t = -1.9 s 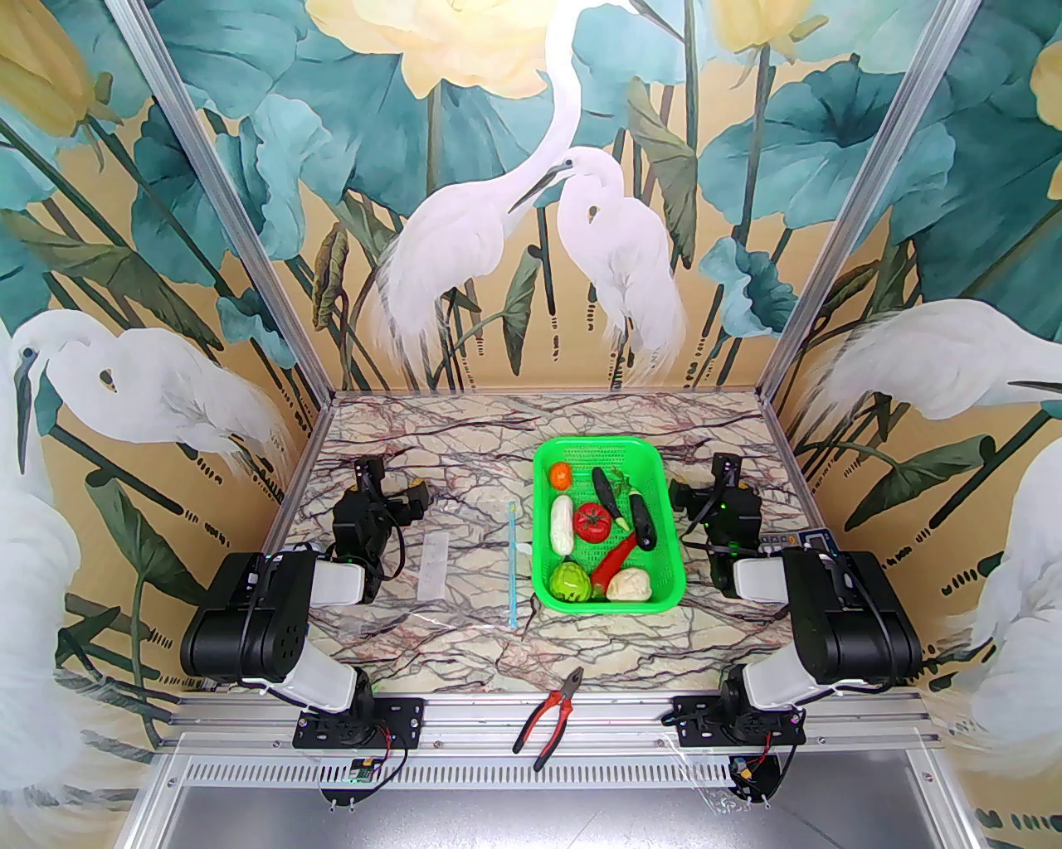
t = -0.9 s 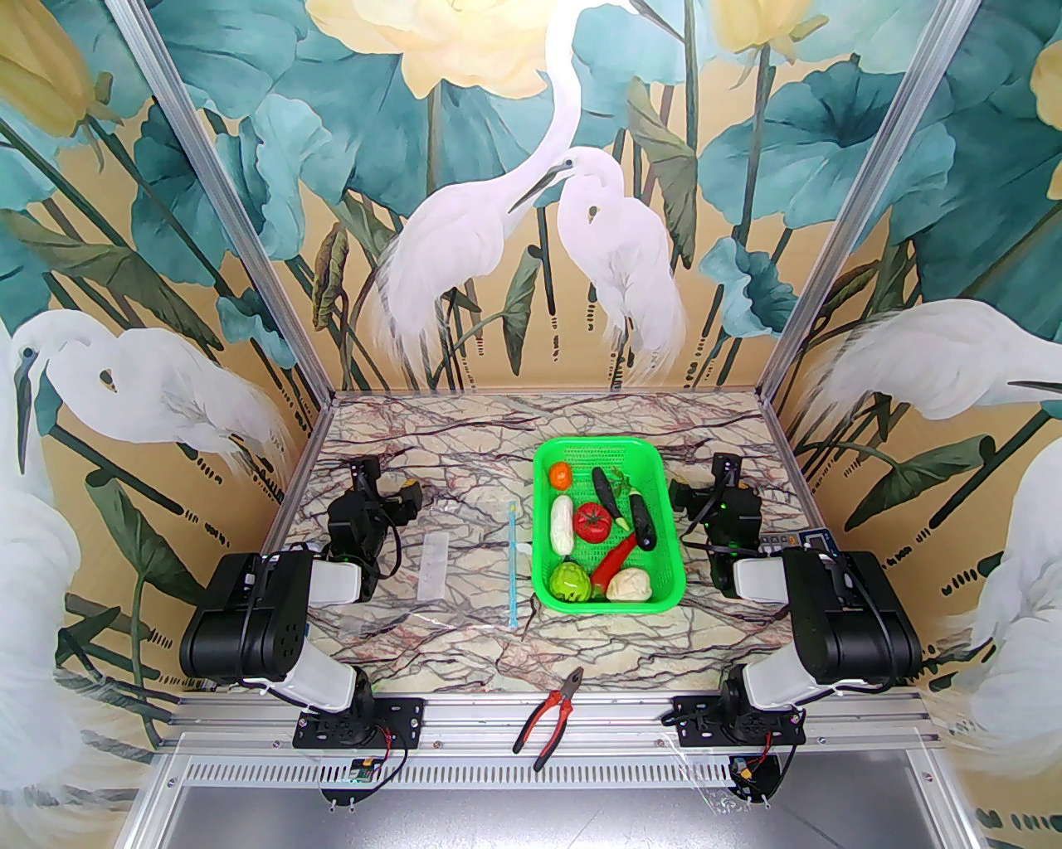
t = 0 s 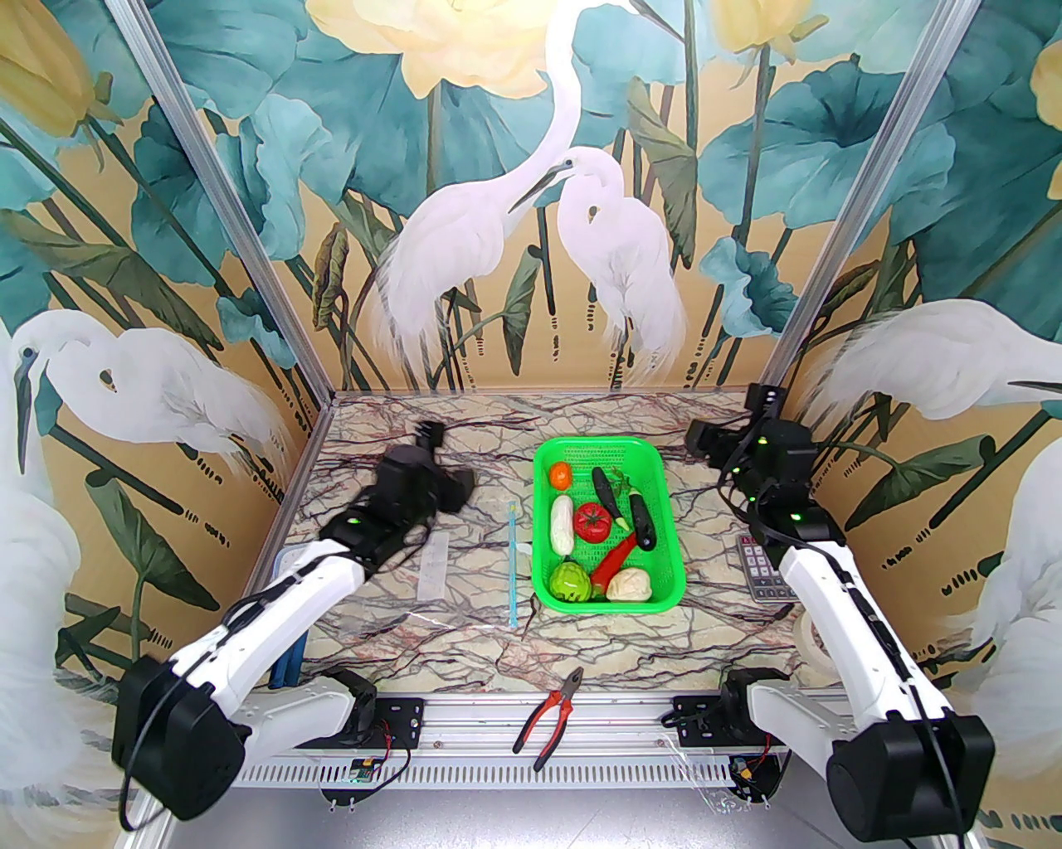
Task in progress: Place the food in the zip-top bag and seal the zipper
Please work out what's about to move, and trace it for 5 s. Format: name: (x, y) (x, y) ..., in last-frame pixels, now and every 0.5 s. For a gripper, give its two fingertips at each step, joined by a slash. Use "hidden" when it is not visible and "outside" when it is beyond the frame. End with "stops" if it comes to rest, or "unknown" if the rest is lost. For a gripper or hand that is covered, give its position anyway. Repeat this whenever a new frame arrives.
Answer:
clear zip-top bag: (448, 565) (448, 565) (448, 565) (448, 565) (448, 561) (451, 552) (463, 526) (470, 522) (468, 516) (467, 509) (466, 503)
left gripper: (468, 474)/(466, 497) (494, 512)/(490, 531) (519, 550)/(514, 564) (519, 559)/(513, 568) (513, 562)/(510, 567) (508, 550)/(507, 555) (501, 509)/(501, 514) (501, 506)/(501, 511) (493, 497)/(493, 502) (472, 491)/(472, 496) (457, 487)/(457, 493)
right gripper: (692, 430)/(689, 443) (675, 446)/(671, 460) (657, 463)/(654, 478) (658, 468)/(655, 483) (660, 469)/(657, 484) (650, 473)/(648, 488) (563, 479)/(563, 494) (508, 483)/(508, 496) (510, 487)/(510, 496) stops

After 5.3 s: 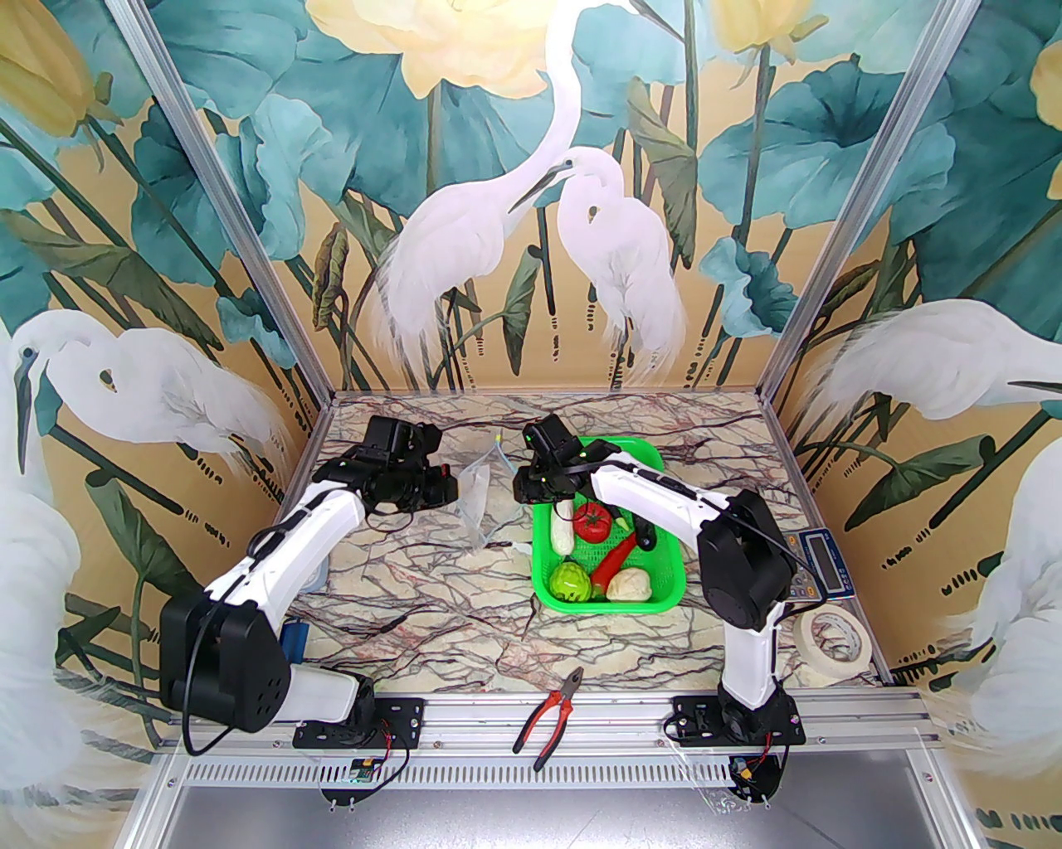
red tomato: (592, 522) (592, 522) (592, 522) (587, 518) (559, 499) (530, 480) (509, 465) (513, 467) (518, 469) (477, 496) (444, 518)
left gripper: (461, 487)/(461, 493) (465, 482)/(465, 487) (468, 477)/(468, 482) (472, 472)/(472, 477) (478, 469)/(478, 474) (483, 465)/(483, 470) stops
right gripper: (514, 484)/(514, 496) (535, 495)/(540, 509) (555, 506)/(567, 523) (566, 510)/(581, 530) (540, 488)/(551, 511) (515, 465)/(520, 491) (495, 448)/(497, 476) (496, 449)/(499, 477) (498, 451)/(501, 478) (516, 452)/(519, 479) (535, 461)/(540, 485)

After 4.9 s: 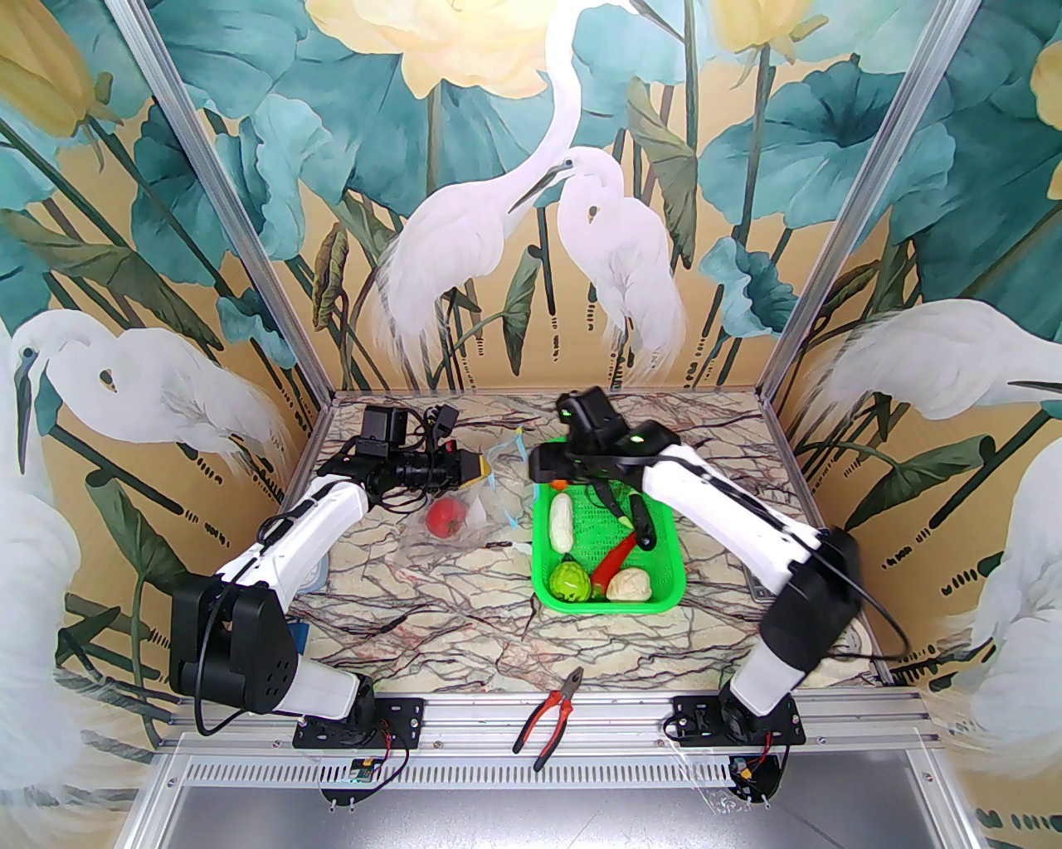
white radish: (561, 524) (561, 524) (560, 524) (558, 507) (556, 485) (555, 464) (539, 456) (519, 451) (504, 464) (491, 486) (487, 500)
right gripper: (531, 453)/(533, 479) (551, 496)/(568, 507) (547, 506)/(568, 512) (544, 492)/(565, 499) (542, 472)/(562, 483) (540, 452)/(558, 466) (524, 444)/(541, 460) (504, 440)/(521, 457) (492, 451)/(509, 467) (482, 468)/(499, 487) (483, 465)/(494, 487)

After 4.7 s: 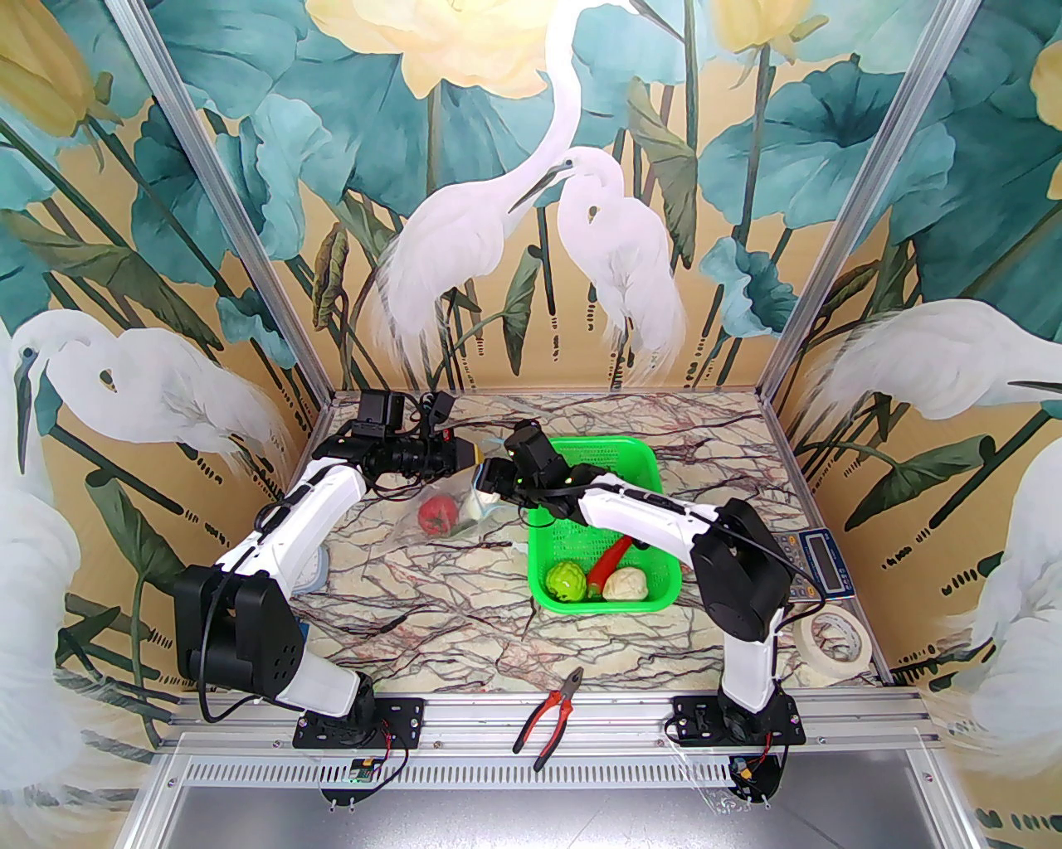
white radish: (486, 494) (488, 504) (487, 511) stops
green cabbage: (566, 580) (566, 580) (566, 580) (566, 580) (566, 580) (575, 568) (589, 552) (589, 554) (587, 558) (586, 563) (561, 529)
right gripper: (476, 474)/(494, 496) (488, 459)/(494, 481) (517, 512)/(531, 526) (546, 565)/(568, 572) (545, 570)/(574, 575) (557, 552)/(583, 558) (567, 521)/(586, 533) (560, 515)/(577, 531) (562, 530)/(586, 541) (564, 546)/(594, 550) (541, 515)/(570, 522)

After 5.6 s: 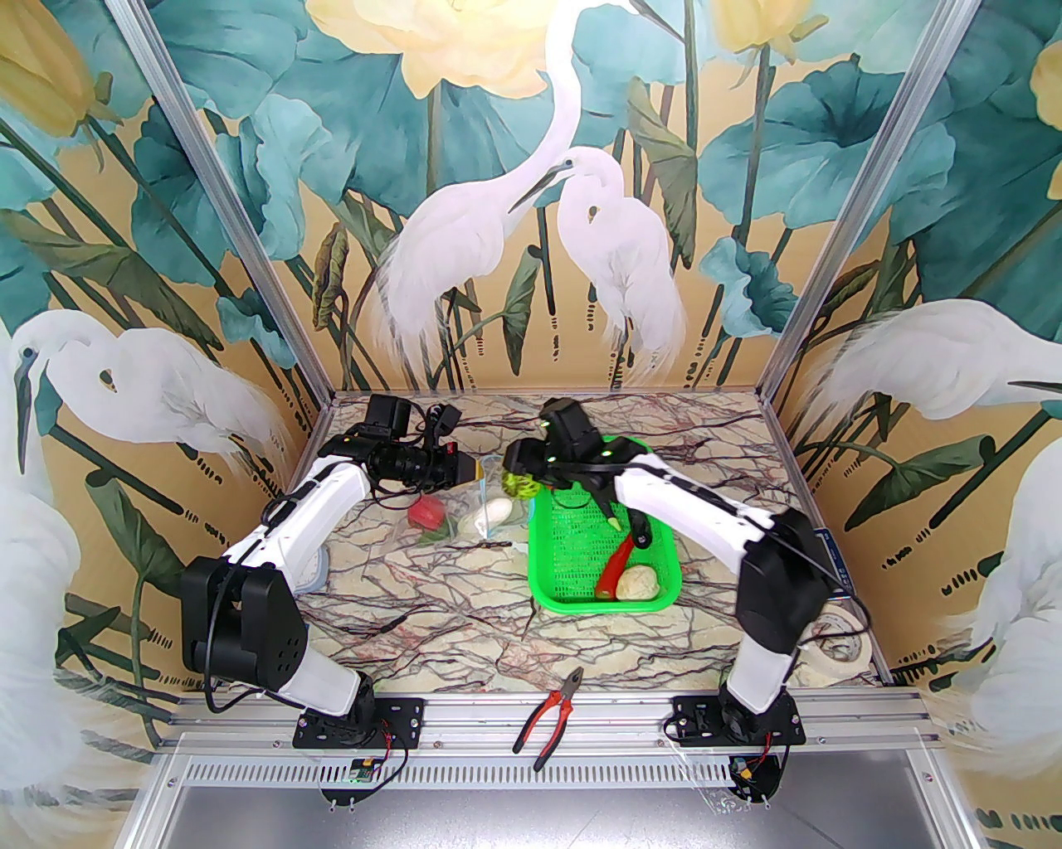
clear zip-top bag: (465, 506) (465, 506) (467, 502) (471, 495) (470, 494) (471, 491) (473, 483) (476, 476) stops
red tomato: (426, 514) (423, 514) (425, 512) (430, 508) (430, 506) (436, 502) (452, 493) (468, 484) stops
white radish: (486, 517) (479, 518) (477, 514) (480, 507) (478, 507) (480, 504) (484, 494) (489, 484) stops
green cabbage: (523, 478) (513, 493) (511, 497) (515, 489) (512, 489) (503, 490) (483, 494) (462, 497) stops
left gripper: (483, 468)/(483, 473) (483, 463)/(483, 468) (484, 454)/(484, 459) (486, 444)/(486, 449) (484, 443)/(484, 448) (478, 444)/(478, 449) (462, 447)/(462, 452) (446, 450)/(446, 455) (455, 446)/(455, 451) stops
right gripper: (506, 464)/(533, 478) (494, 459)/(512, 475) (506, 459)/(516, 477) (535, 470)/(540, 486) (532, 485)/(538, 494) (529, 484)/(533, 491) (523, 467)/(526, 473) (517, 450)/(519, 456) (531, 431)/(532, 447) (544, 449)/(555, 462) (542, 460)/(562, 469)

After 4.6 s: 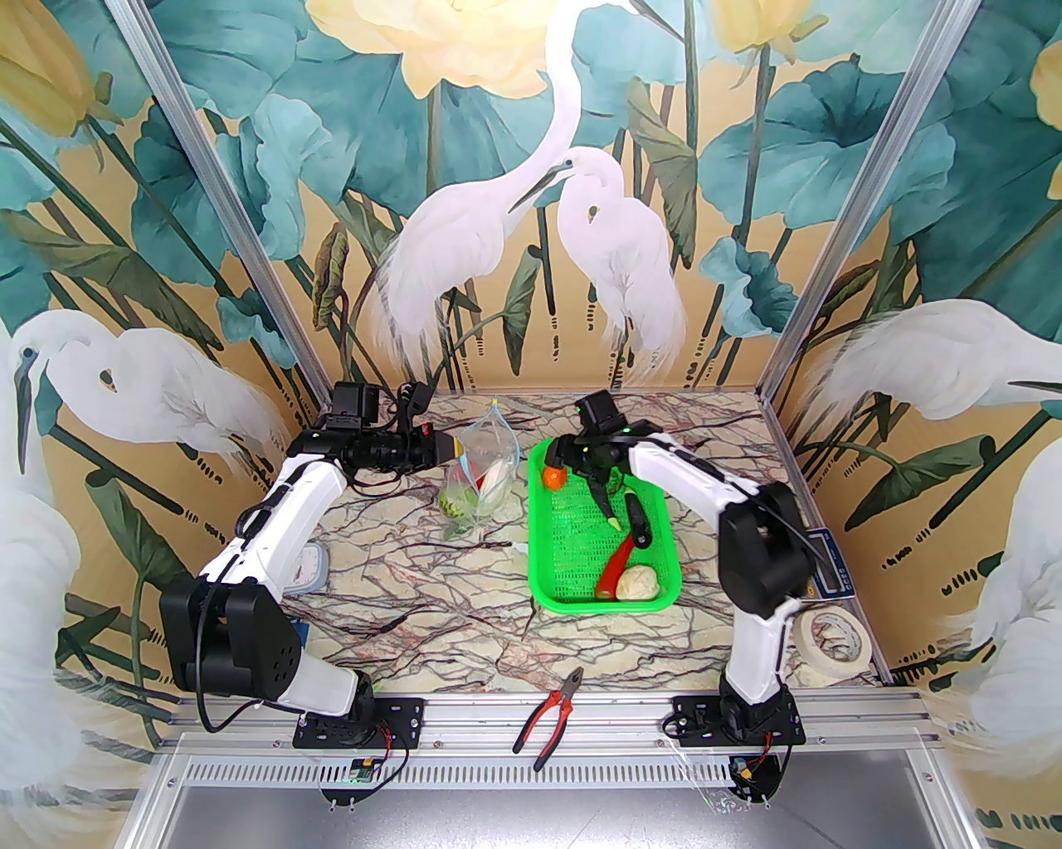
small orange fruit: (554, 476) (556, 477) (558, 478) hidden hidden hidden hidden (489, 493) stops
left gripper: (463, 446)/(463, 451) (464, 446)/(464, 451) (466, 445)/(466, 450) (471, 442)/(471, 447) (475, 438)/(475, 443) (476, 434)/(476, 439) stops
right gripper: (546, 454)/(559, 466) (542, 462)/(563, 470) (545, 460)/(564, 466) (545, 435)/(559, 446) (546, 411)/(554, 425) (541, 411)/(546, 427) (534, 418)/(539, 435) (528, 424)/(531, 443) (553, 463)/(566, 477) (577, 502)/(601, 511) (578, 495)/(602, 501)

